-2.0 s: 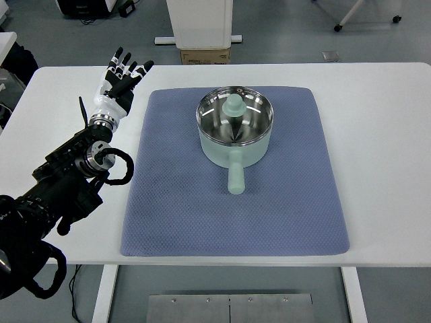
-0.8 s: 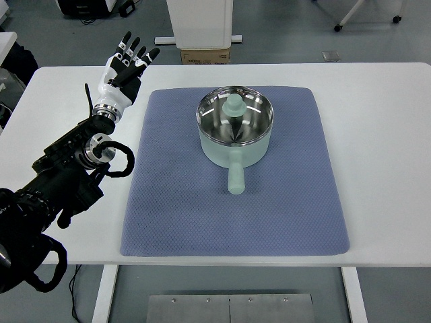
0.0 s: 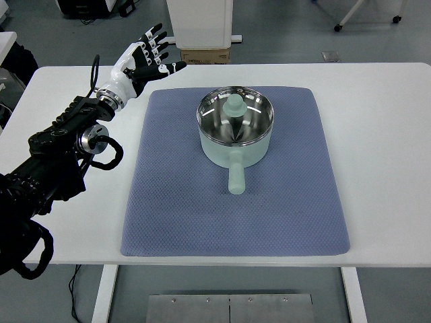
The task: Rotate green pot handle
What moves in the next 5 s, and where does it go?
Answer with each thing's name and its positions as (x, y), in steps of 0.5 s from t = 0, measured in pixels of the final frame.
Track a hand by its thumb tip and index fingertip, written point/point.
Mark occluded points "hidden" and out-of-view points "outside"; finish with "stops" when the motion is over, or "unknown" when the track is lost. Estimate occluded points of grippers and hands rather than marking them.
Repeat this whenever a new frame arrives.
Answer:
black and white robot hand: (185, 64)/(161, 24) (183, 52)/(168, 1) (228, 103)/(266, 26) (240, 141)/(312, 94) (241, 173)/(321, 156) (219, 183)/(291, 182) (209, 198)/(277, 203) (205, 202)/(273, 209) (202, 205)/(269, 213) (195, 203)/(261, 211) (182, 200)/(247, 208)

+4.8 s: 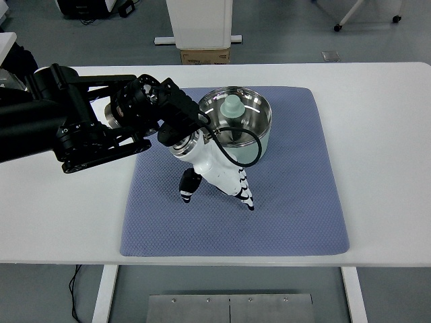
green pot with lid: (233, 133) (230, 132) (226, 131) (223, 129) (220, 128) (218, 126) (216, 124) stops
black and white robot hand: (187, 202)/(253, 210) (176, 197)/(240, 204) (161, 192)/(226, 198) (147, 188)/(211, 192) (132, 184)/(196, 187) (120, 177)/(184, 178) (114, 169)/(176, 166) (107, 165)/(169, 160) (113, 161)/(176, 155) (137, 120)/(204, 90) (164, 66)/(183, 37)

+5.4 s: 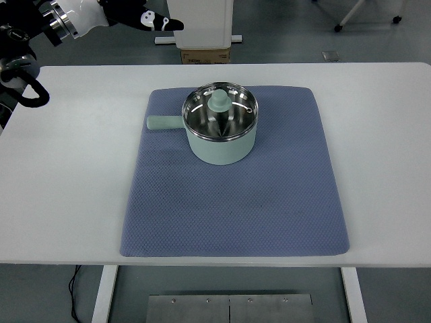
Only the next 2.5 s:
black and white robot hand: (182, 26)/(162, 0) (177, 34)/(153, 0) (158, 40)/(129, 0) (142, 60)/(104, 38) (145, 70)/(108, 51) (150, 72)/(112, 51)

